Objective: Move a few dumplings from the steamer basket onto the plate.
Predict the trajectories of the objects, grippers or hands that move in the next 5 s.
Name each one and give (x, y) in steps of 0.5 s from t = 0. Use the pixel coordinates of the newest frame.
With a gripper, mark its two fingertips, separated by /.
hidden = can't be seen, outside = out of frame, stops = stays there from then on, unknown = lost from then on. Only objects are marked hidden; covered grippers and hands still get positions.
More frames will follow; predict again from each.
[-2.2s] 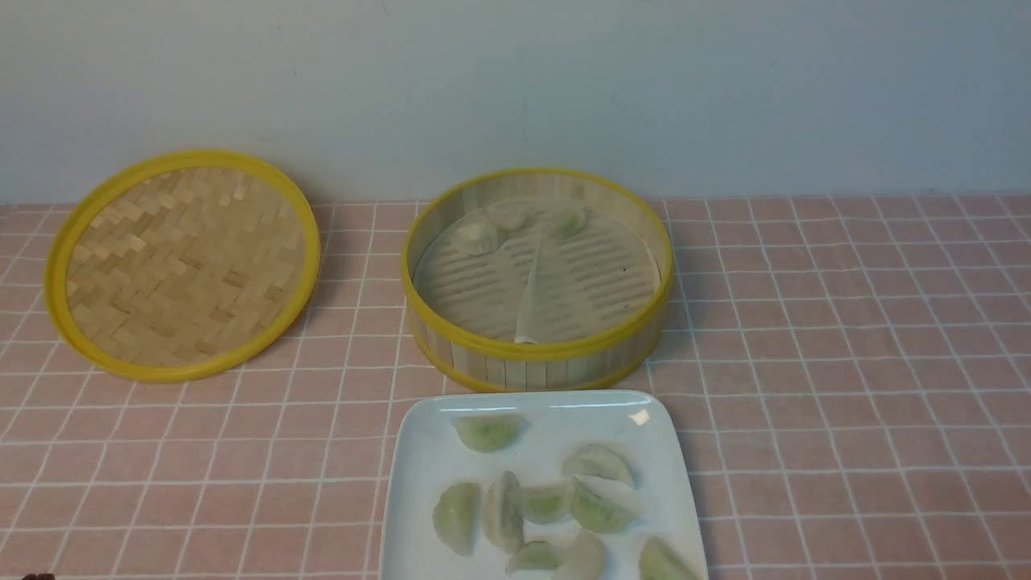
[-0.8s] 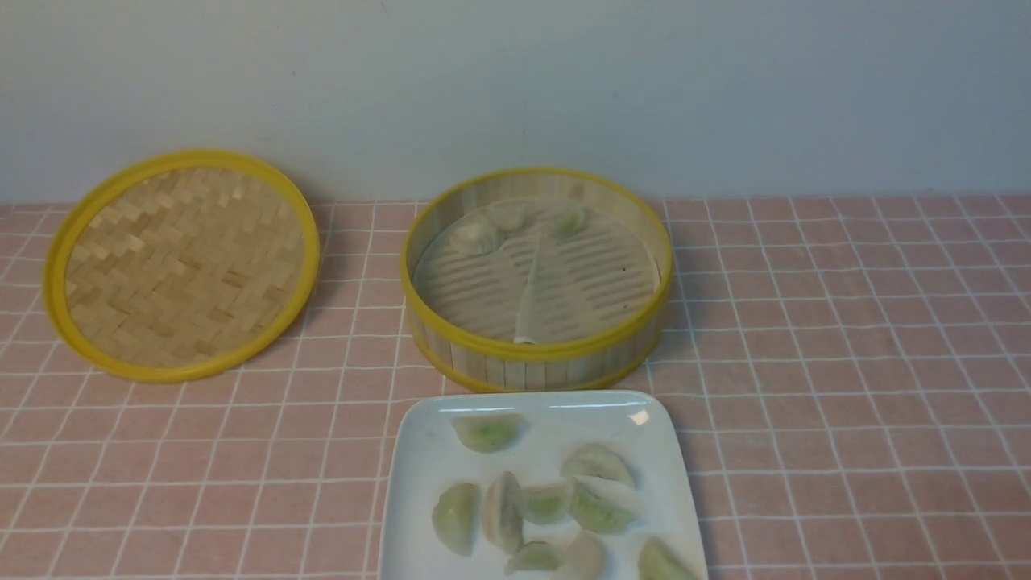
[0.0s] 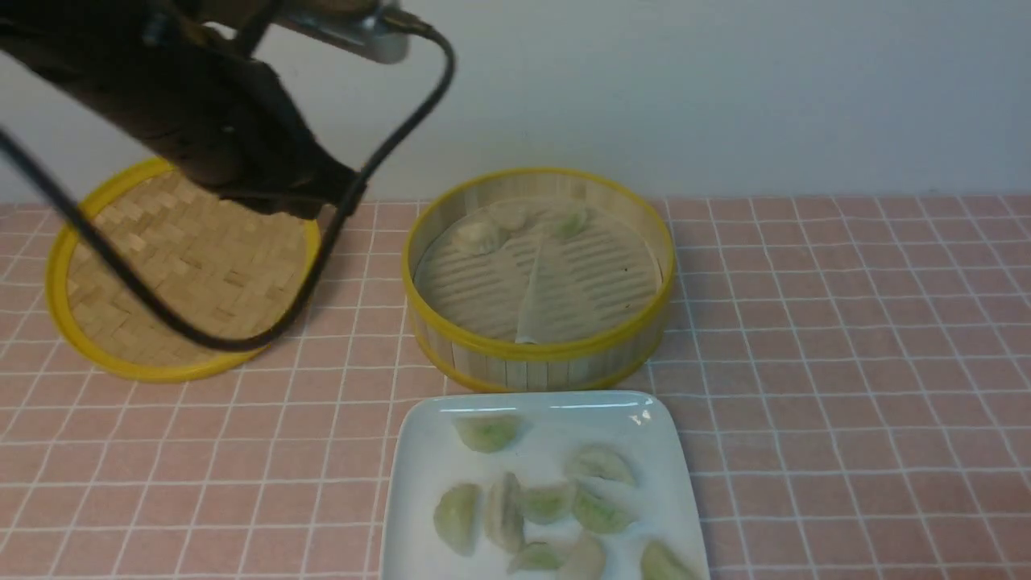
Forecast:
white dumpling: (475, 237) (475, 237) (475, 237) hidden (469, 245) (501, 90) (540, 385) (542, 416) (544, 441) stops
robot's left gripper: (312, 200)/(312, 200) (465, 191)/(465, 191) (466, 217)/(478, 228) (469, 225)/(495, 251) (462, 233)/(486, 249) (498, 74)/(531, 83) (502, 371)/(534, 389) (543, 418)/(576, 443) (536, 173)/(545, 176) (481, 195)/(506, 206) (488, 201)/(524, 221)

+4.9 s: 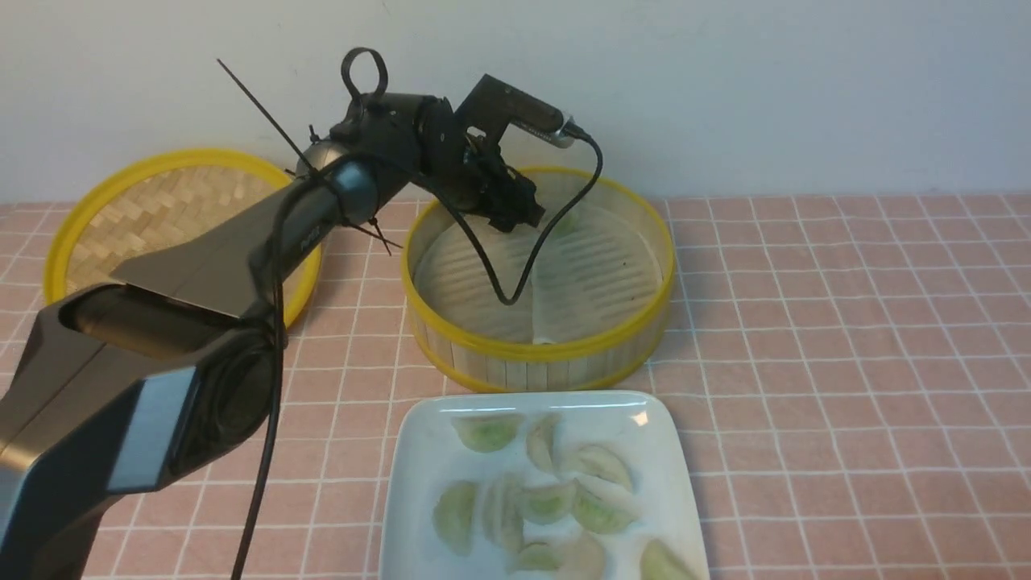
pale pinkish dumpling: hidden hidden hidden (455, 244) (434, 461) (476, 463) stops
robot's left gripper: (488, 190)/(525, 210) (495, 212)/(522, 226) (479, 133)/(510, 148) (440, 227)/(475, 239) (441, 459)/(475, 478) (454, 435)/(500, 461) (457, 313)/(458, 314) (108, 188)/(108, 188) (44, 436)/(44, 436) (93, 488)/(93, 488) (62, 565)/(62, 565)
robot's right gripper: outside outside outside outside outside outside outside outside outside (1007, 271)/(1007, 271) (734, 129)/(734, 129)

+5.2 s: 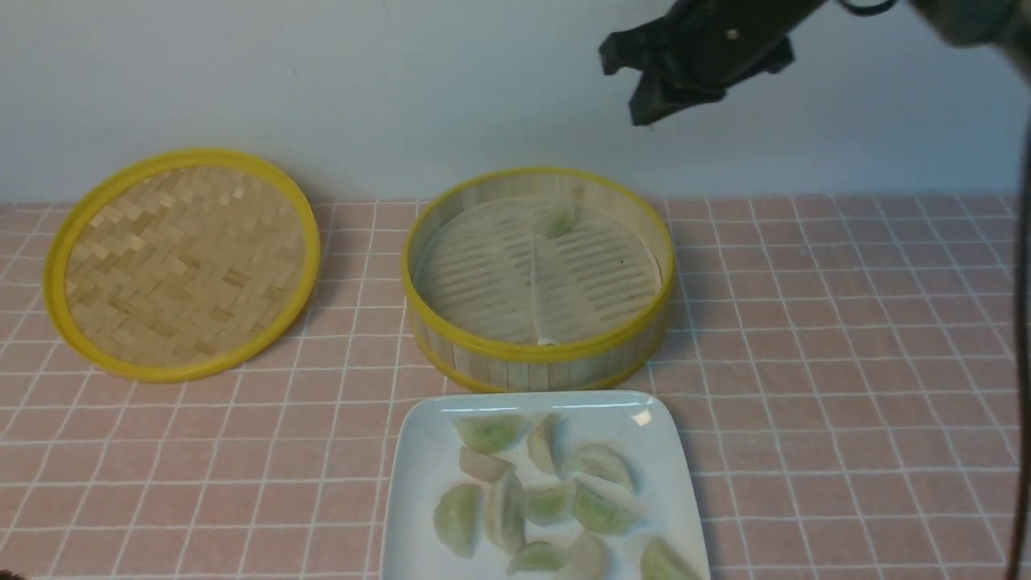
robot's left gripper: outside outside outside outside outside (89, 426)/(89, 426) (372, 227)/(373, 228) (546, 176)/(547, 176) (537, 192)/(558, 207) (527, 193)/(555, 214) (534, 210)/(558, 234)
robot's right gripper: (636, 112)/(637, 112) (566, 178)/(576, 177) (553, 216)/(593, 210) (550, 211)/(588, 197) (570, 189)/(608, 180) (578, 144)/(589, 143) (645, 145)/(645, 145) (862, 182)/(862, 182) (1029, 101)/(1029, 101) stops

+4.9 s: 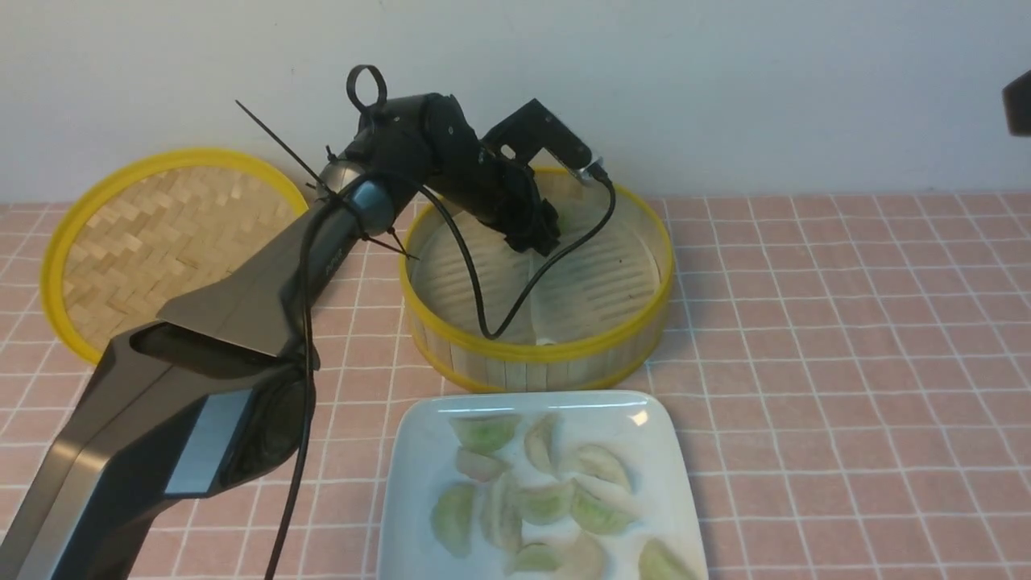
green dumpling: (551, 230) hidden hidden hidden (459, 350) hidden hidden hidden (459, 575) stops
robot's left gripper: (529, 210)/(553, 235) (558, 220)/(567, 230) (530, 148)/(540, 157) (461, 50)/(476, 58) (422, 344)/(440, 355) (451, 512)/(466, 525) (444, 541)/(481, 570) (434, 416)/(434, 416) (278, 397)/(278, 397) (239, 398)/(239, 398) (148, 395)/(148, 395)
robot's right gripper: outside (1025, 107)/(1025, 107) (1025, 107)/(1025, 107) outside outside outside outside outside outside stops

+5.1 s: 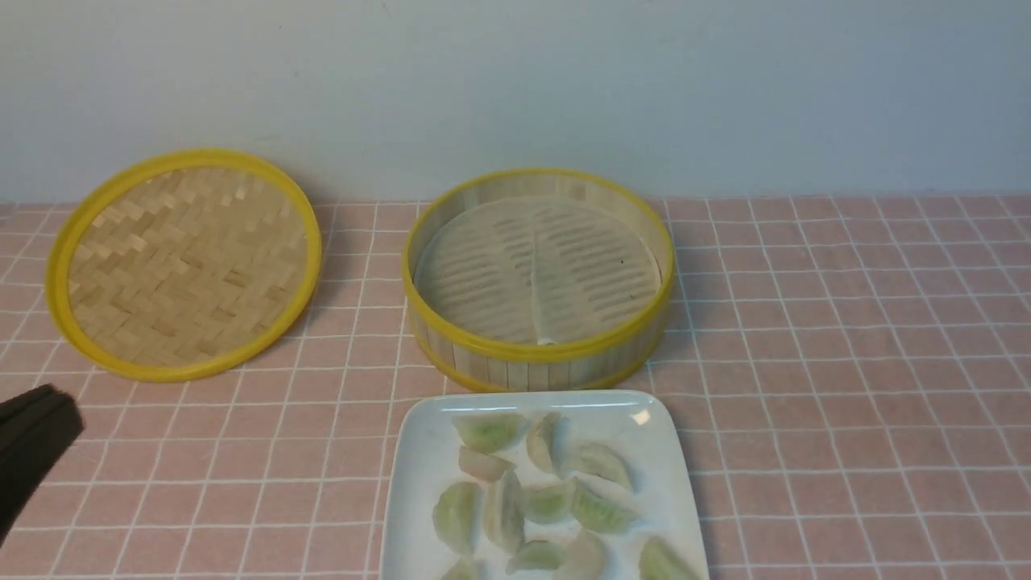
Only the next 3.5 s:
robot's left gripper: (85, 412)/(85, 412) (57, 572)/(57, 572) outside stops

